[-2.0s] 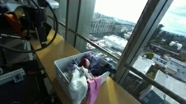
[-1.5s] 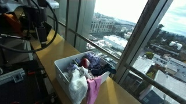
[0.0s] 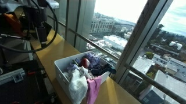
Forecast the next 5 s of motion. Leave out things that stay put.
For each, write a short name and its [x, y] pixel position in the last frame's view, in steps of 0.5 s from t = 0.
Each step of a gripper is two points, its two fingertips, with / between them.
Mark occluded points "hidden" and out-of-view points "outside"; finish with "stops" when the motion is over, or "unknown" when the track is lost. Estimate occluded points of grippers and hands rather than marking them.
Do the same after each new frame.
off-white cloth: [77, 85] [77, 85] [77, 85] [77, 85] [77, 85] [77, 85] [77, 85] [77, 86] [77, 88] [76, 85] [76, 66]
pale peach cloth: [86, 73] [86, 73] [86, 73] [86, 73] [86, 73] [86, 73] [86, 73] [86, 75] [86, 78] [88, 76] [90, 64]
gripper: [44, 47]/[41, 40] [44, 47]/[41, 40] [44, 47]/[41, 40] [45, 47]/[42, 39] [67, 36]/[61, 31] [80, 48]/[73, 43] [85, 64]/[79, 59] [86, 81]/[79, 75] [81, 85]/[75, 80] [80, 80]/[79, 78] [84, 61]/[84, 61]

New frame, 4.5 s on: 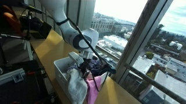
off-white cloth: [76, 85] [76, 65] [76, 44] [68, 18] [53, 11] [46, 8] [46, 6] [43, 5] [44, 8] [57, 15] [66, 27]
purple checkered cloth: [85, 65] [82, 61] [80, 56] [75, 44] [67, 37] [60, 31] [59, 28] [57, 26] [55, 28] [64, 35] [70, 42]
pale peach cloth: [88, 76] [91, 64] [93, 51] [83, 23] [68, 9] [60, 6] [59, 5] [55, 4] [54, 6] [66, 17] [74, 32]
dark blue garment: [101, 70] [101, 70] [101, 70] [98, 69] [94, 67] [90, 65] [88, 63] [85, 61] [82, 61] stops
pink cloth: [90, 88] [89, 87] [88, 86] [88, 86] [88, 86] [88, 86] [88, 86] [88, 86] [87, 85] stops
red plush radish with green leaves: hidden hidden hidden [89, 58] [89, 57] [88, 57] [87, 58] [86, 58] [85, 59] stops
gripper: [81, 79]/[79, 77] [84, 60]/[84, 60] [84, 34]/[84, 34] [76, 3]/[76, 3] outside outside outside outside outside [63, 5]/[63, 5] [71, 22]/[71, 22]

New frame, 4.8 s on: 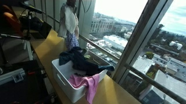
off-white cloth: [67, 21] [64, 36] [60, 47] [58, 51] stops
purple checkered cloth: [71, 39] [68, 46] [67, 49] [67, 50] stops
pale peach cloth: [76, 27] [73, 38] [70, 44] [68, 45] [66, 46] stops
gripper: [71, 15]/[71, 15] [68, 30]/[68, 30] [65, 43]/[65, 43] [65, 45]/[62, 43] [79, 46]/[73, 42] [92, 59]/[86, 55] [93, 72]/[87, 66] [87, 80]/[83, 74] [85, 81]/[83, 76] [89, 67]/[89, 67] [95, 45]/[95, 45]

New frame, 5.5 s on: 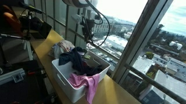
dark blue garment: [80, 63] [80, 63] [80, 64] [79, 65] [81, 63] [83, 61] [82, 53] [79, 41] [67, 30] [56, 28] [58, 34]
gripper: [88, 43]/[86, 42] [85, 62]/[81, 57] [93, 74]/[88, 68] [94, 82]/[89, 77] [94, 80]/[91, 78] [95, 72]/[95, 72] [98, 55]/[98, 55] [91, 28]/[91, 28] [68, 10]/[68, 10] [58, 10]/[58, 10] [62, 19]/[62, 19]

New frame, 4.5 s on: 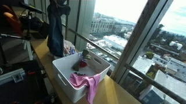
pale peach cloth: [66, 46] [66, 46] [66, 46] [66, 48] [66, 49] stops
dark blue garment: [56, 28] [58, 33] [58, 40] [57, 45] [58, 47] stops
red plush radish with green leaves: [84, 60] [84, 60] [84, 60] [84, 60] [84, 60] [84, 60] [84, 60] [84, 61] [84, 62] [82, 61] [80, 63]
grey-green plush toy: [76, 67] [76, 67] [76, 67] [76, 67] [76, 67] [76, 67] [76, 67] [76, 67] [76, 67] [74, 67] [72, 68]
gripper: [57, 10]/[57, 10] [62, 18]/[62, 18] [62, 32]/[62, 32] [59, 41]/[59, 40] [67, 41]/[65, 39] [83, 47]/[79, 43] [88, 53]/[84, 49] [94, 58]/[90, 54] [95, 61]/[91, 57] [91, 61]/[86, 56] [87, 63]/[84, 59]

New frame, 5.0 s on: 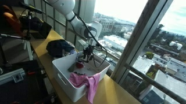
pink cloth: [86, 84] [86, 84] [86, 84] [86, 84] [86, 84] [86, 84] [86, 84] [84, 81] [84, 81] stops
gripper: [87, 63]/[84, 59] [83, 64]/[83, 64] [90, 52]/[90, 52] [88, 39]/[88, 39] [85, 58]/[82, 55] [86, 71]/[80, 65] [84, 85]/[79, 78] [81, 92]/[76, 85] [80, 91]/[77, 86] [81, 90]/[80, 89] [80, 83]/[80, 83]

